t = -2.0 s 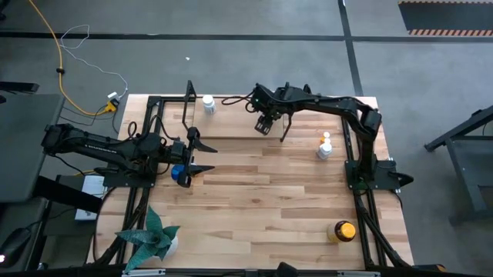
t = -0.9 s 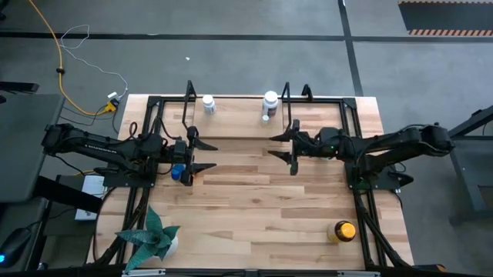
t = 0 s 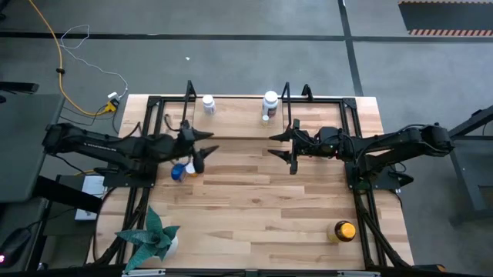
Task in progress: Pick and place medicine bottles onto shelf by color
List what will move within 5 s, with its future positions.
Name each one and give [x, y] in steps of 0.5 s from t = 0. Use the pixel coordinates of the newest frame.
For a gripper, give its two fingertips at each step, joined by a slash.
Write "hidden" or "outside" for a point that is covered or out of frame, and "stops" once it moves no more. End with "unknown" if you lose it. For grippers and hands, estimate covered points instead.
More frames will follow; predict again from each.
robot's left gripper: [214, 135]/[219, 146] [199, 146]/[206, 154] [201, 155]/[206, 164] [201, 149]/[206, 161] [201, 154]/[206, 166] [201, 152]/[208, 163] [191, 153]/[200, 163] [190, 161]/[198, 171] [189, 162]/[197, 172] [188, 166]/[197, 175] [190, 167]/[195, 173]

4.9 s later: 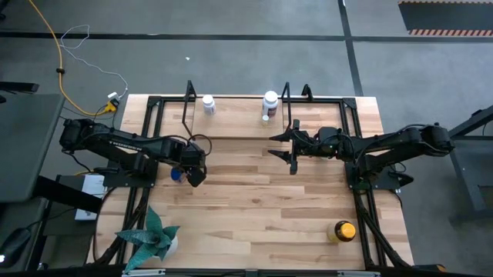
orange pill bottle with white cap: hidden hidden [216, 150] hidden hidden hidden hidden hidden [212, 119] stops
robot's left gripper: [190, 167]/[196, 174] [195, 166]/[201, 173] [211, 149]/[215, 158] [206, 124]/[211, 132] [210, 119]/[214, 127] [210, 116]/[214, 124] [211, 115]/[215, 124] [210, 114]/[216, 125] [211, 104]/[217, 115] [235, 121]/[239, 133] [229, 160]/[223, 175]

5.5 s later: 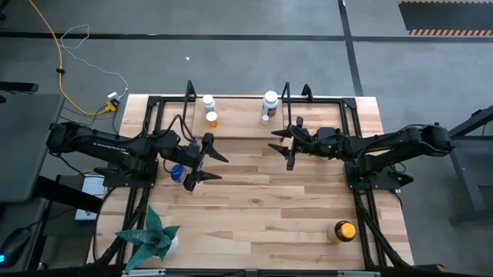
robot's right gripper: [268, 144]/[271, 134] [269, 138]/[273, 128] [293, 151]/[300, 143] [315, 150]/[323, 144] [311, 153]/[318, 146] [309, 161]/[317, 151] [305, 158]/[314, 148] [312, 161]/[324, 149] [319, 149]/[334, 140] [319, 149]/[333, 141] [320, 158]/[333, 149]

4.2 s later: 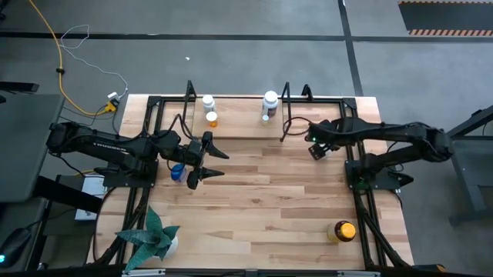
white medicine bottle: [324, 151] [324, 151] [324, 151] [324, 151] [316, 160] [278, 178] [260, 145] hidden hidden hidden [257, 122]
robot's right gripper: [320, 149]/[334, 141] [320, 149]/[334, 141] [318, 156]/[330, 147] [320, 154]/[328, 148] [314, 165]/[318, 161] [279, 177]/[281, 171] [256, 135]/[258, 128] [255, 130]/[257, 122] [255, 131]/[257, 122] [256, 133]/[258, 125] [257, 128]/[261, 115]

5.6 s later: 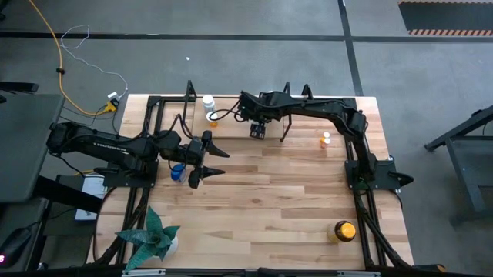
robot's left gripper: [229, 157]/[225, 172] [229, 157]/[225, 172] [229, 158]/[225, 173] [229, 153]/[227, 167] [228, 147]/[229, 160] [199, 154]/[207, 163] [175, 162]/[185, 169] [172, 170]/[183, 176] [174, 172]/[185, 178] [183, 175]/[189, 180] [214, 159]/[219, 166]
robot's right gripper: [256, 126]/[259, 113] [256, 114]/[261, 100] [259, 131]/[263, 116] [282, 136]/[286, 122] stops

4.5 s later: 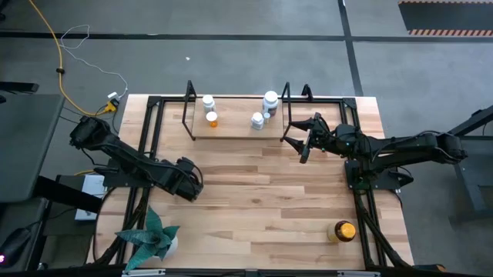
robot's left gripper: [183, 175]/[189, 180] [214, 159]/[219, 166] [229, 127]/[235, 133] [227, 118]/[233, 123] [226, 116]/[232, 121] [225, 114]/[233, 122] [230, 104]/[238, 113] [238, 93]/[246, 104] [218, 127]/[221, 140] [213, 130]/[215, 144] [214, 134]/[215, 149]

